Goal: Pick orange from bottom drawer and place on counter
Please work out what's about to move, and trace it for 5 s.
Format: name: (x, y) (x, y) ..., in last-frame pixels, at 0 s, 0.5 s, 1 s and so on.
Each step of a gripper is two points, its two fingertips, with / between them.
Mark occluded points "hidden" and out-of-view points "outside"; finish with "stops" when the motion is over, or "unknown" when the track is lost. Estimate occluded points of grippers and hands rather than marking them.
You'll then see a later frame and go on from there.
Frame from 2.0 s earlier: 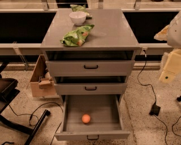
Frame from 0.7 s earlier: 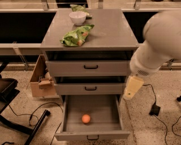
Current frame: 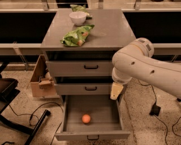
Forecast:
robot gripper with yellow fingers: (113, 99)/(117, 74) (112, 105)/(117, 80) (111, 111)/(118, 86) (111, 116)/(119, 91) (112, 117)/(120, 95) (112, 122)/(117, 100) (112, 124)/(117, 101) (106, 122)/(110, 100) (96, 121)/(99, 101) (90, 123)/(93, 102) (86, 124)/(88, 105)

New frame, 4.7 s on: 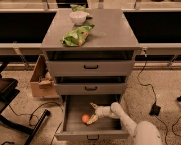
orange: (86, 119) (86, 119) (86, 119) (86, 119) (86, 118) (87, 117) (96, 113) (110, 105) (126, 92) (133, 83) (136, 77)
robot gripper with yellow fingers: (88, 123)/(90, 103) (85, 125)/(87, 105) (84, 126)/(85, 107) (84, 126)/(85, 109) (83, 124)/(83, 113) (84, 122)/(84, 112) (94, 119)/(92, 109) (109, 112)/(105, 101) (124, 99)/(120, 88) (130, 88)/(127, 78) (133, 82)/(131, 72)

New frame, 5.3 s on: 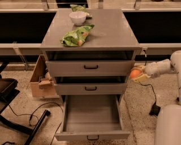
orange: (136, 75) (142, 62) (145, 48) (148, 34) (150, 19) (143, 31) (133, 38) (127, 36) (125, 35) (124, 35) (123, 35)
robot gripper with yellow fingers: (133, 80)/(132, 70) (138, 68)/(137, 57) (140, 54)/(141, 42) (141, 40)/(144, 27) (142, 25)/(148, 12) (135, 35)/(140, 25) (127, 40)/(131, 32) (121, 38)/(126, 30) (119, 37)/(124, 29) (117, 37)/(122, 29) (116, 37)/(122, 29)

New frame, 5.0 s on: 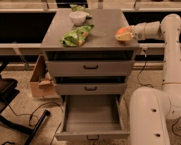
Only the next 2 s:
robot gripper with yellow fingers: (116, 37)/(122, 29) (116, 42)/(125, 27) (116, 43)/(127, 26) (125, 38)/(139, 21) (140, 28)/(158, 11)

